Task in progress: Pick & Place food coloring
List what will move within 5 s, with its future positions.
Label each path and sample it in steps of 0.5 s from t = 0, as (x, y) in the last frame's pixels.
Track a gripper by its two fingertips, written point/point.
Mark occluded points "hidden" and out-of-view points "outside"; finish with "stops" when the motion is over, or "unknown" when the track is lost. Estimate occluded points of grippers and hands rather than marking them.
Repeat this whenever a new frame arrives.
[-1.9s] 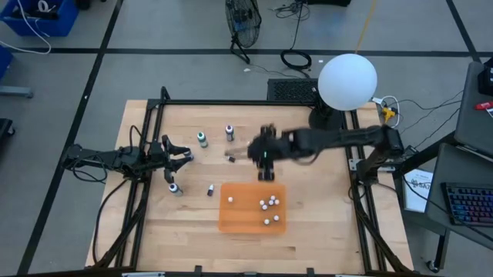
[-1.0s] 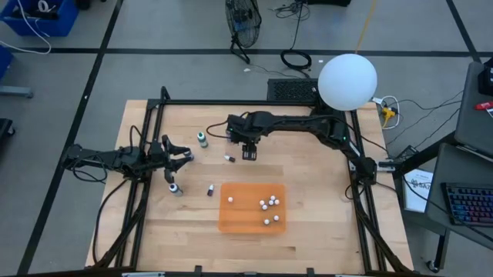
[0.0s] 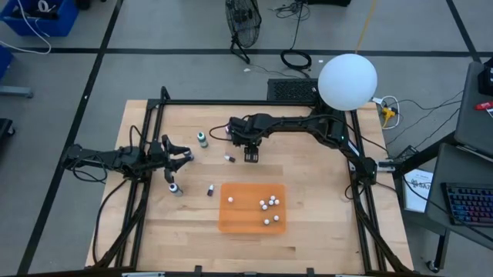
robot's right gripper: (249, 150)/(249, 143) (248, 149)/(248, 142) (248, 147)/(249, 140) (248, 146)/(248, 140) (246, 148)/(247, 142) (247, 149)/(248, 143) (247, 148)/(247, 142) (247, 148)/(247, 143) (248, 148)/(248, 145) (258, 181)/(257, 178) (262, 194)/(262, 191)

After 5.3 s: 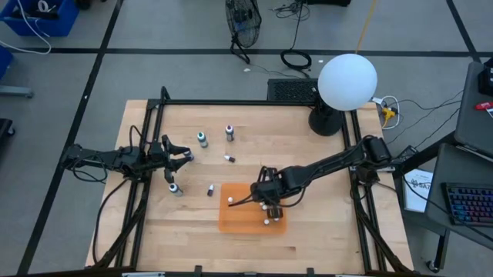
robot's left gripper: (191, 149)/(192, 157) (191, 149)/(192, 157) (191, 149)/(192, 157) (191, 149)/(192, 157) (191, 149)/(192, 157) (191, 149)/(192, 157) (191, 148)/(192, 157) (191, 148)/(192, 157) (194, 144)/(198, 150) (220, 148)/(223, 157) (230, 154)/(232, 162)
robot's right gripper: (264, 197)/(264, 194) (263, 197)/(263, 195) (264, 197)/(264, 194) (264, 199)/(264, 191) (267, 181)/(267, 173) (293, 172)/(294, 165) (308, 164)/(309, 157) (310, 163)/(310, 157) (311, 160)/(312, 153) stops

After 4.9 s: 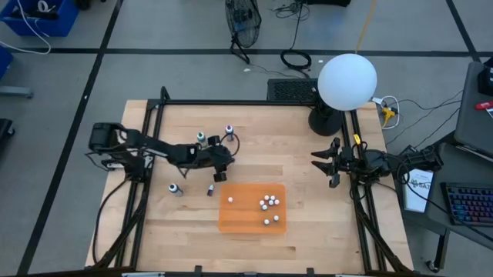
small white-capped food coloring bottle: (230, 158) (230, 158) (230, 158) (236, 162) (242, 166) stops
robot's left gripper: (231, 153)/(232, 161) (228, 155)/(229, 163) (228, 158)/(229, 161) (234, 156)/(234, 158) (241, 161)/(241, 164) (240, 166)/(240, 168) stops
robot's right gripper: (312, 160)/(312, 153) (312, 160)/(312, 153) (312, 160)/(312, 153) (312, 160)/(312, 153) (311, 161)/(311, 154) (313, 158)/(313, 152) (286, 161)/(288, 154) (251, 168)/(252, 159) (247, 171)/(249, 159) (247, 171)/(248, 159) (238, 172)/(240, 160)

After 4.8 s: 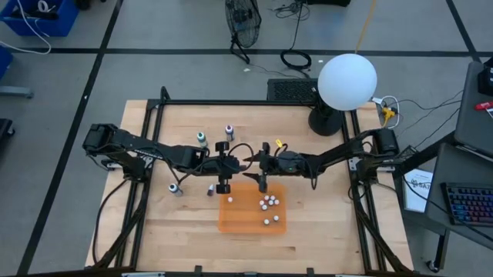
small white-capped food coloring bottle: (241, 168) (240, 168) (240, 168) (240, 167) (240, 165) (251, 151) stops
robot's left gripper: (239, 166)/(239, 168) (237, 166)/(237, 169) (237, 166)/(237, 169) (237, 166)/(237, 168) (239, 158)/(240, 169) (245, 144)/(248, 156) (249, 139)/(252, 152) (249, 143)/(251, 155) (246, 144)/(247, 157) (251, 149)/(251, 162) (251, 147)/(251, 160)
robot's right gripper: (241, 172)/(243, 160) (239, 172)/(241, 161) (239, 171)/(240, 162) (240, 166)/(240, 164) (241, 165)/(241, 162) (253, 151)/(253, 149) (253, 151)/(254, 149) stops

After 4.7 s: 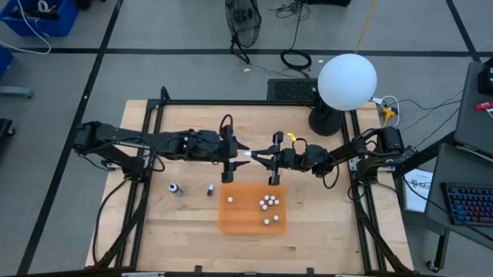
small white-capped food coloring bottle: (250, 154) (250, 154) (250, 155) (243, 160) hidden hidden hidden hidden hidden hidden (244, 200)
robot's left gripper: (251, 149)/(251, 161) (250, 148)/(251, 160) (251, 151)/(251, 157) (245, 155)/(245, 158) (230, 177)/(230, 180) (241, 189)/(241, 192) (241, 196)/(241, 199) (243, 197)/(242, 200) (240, 190)/(239, 202) (210, 175)/(215, 182) (203, 185)/(208, 189)
robot's right gripper: (252, 155)/(252, 152) (252, 155)/(252, 152) (252, 155)/(252, 152) (251, 159)/(251, 150) (252, 159)/(253, 147) (261, 156)/(262, 144) stops

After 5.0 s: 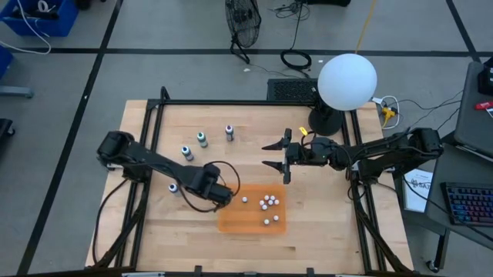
robot's left gripper: (203, 185)/(208, 189) (208, 184)/(216, 189) (205, 185)/(213, 190) (207, 183)/(213, 187) (205, 189)/(212, 192) (204, 193)/(211, 196) (206, 192)/(210, 194) (198, 187)/(200, 189) (225, 167)/(226, 169) (241, 166)/(242, 169) (243, 171)/(243, 173)
robot's right gripper: (261, 159)/(262, 148) (261, 160)/(262, 148) (261, 160)/(262, 148) (261, 159)/(262, 148) (261, 159)/(262, 148) (261, 159)/(262, 148) (261, 159)/(262, 147) (261, 159)/(262, 147) (261, 165)/(262, 153) (259, 170)/(259, 158) (250, 176)/(249, 164)

